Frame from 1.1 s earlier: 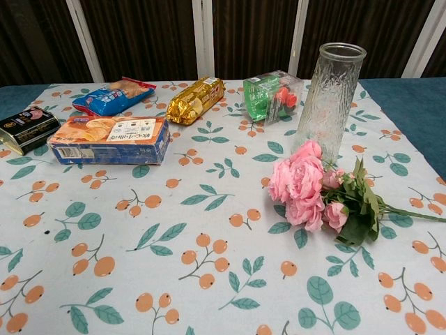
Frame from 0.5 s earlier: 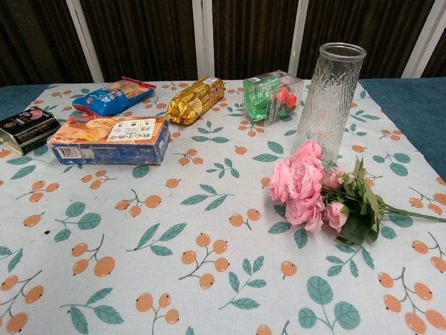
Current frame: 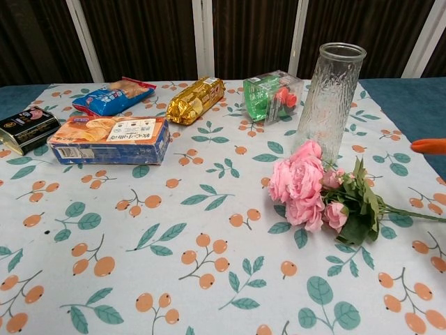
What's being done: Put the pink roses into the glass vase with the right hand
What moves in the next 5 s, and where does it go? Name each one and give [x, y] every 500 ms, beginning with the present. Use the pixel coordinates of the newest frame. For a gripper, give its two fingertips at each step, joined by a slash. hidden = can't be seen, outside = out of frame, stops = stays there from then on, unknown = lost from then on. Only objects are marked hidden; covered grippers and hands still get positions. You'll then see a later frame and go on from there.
pink rose bouquet: [332, 195] [332, 195] [332, 198] [335, 194] [373, 96] hidden hidden hidden [352, 17] [339, 17] [344, 17]
orange-tipped gripper: [410, 146]/[445, 223] [352, 148]/[380, 224] [324, 154]/[342, 221] [325, 161]/[324, 207] [344, 103]/[337, 154] outside outside outside outside outside outside

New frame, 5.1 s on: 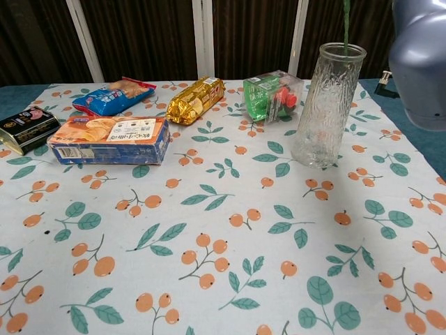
pink rose bouquet: [346, 17] [367, 17] [383, 14] [380, 14] [362, 20] [353, 29] [360, 28] [378, 25] [383, 27] [367, 27] [352, 27]
orange-tipped gripper: outside outside outside outside outside [345, 0]/[349, 3] [351, 0]/[357, 11] [377, 3]/[385, 34] [404, 16]/[405, 75] [385, 8]/[381, 60] [369, 1]/[372, 38]

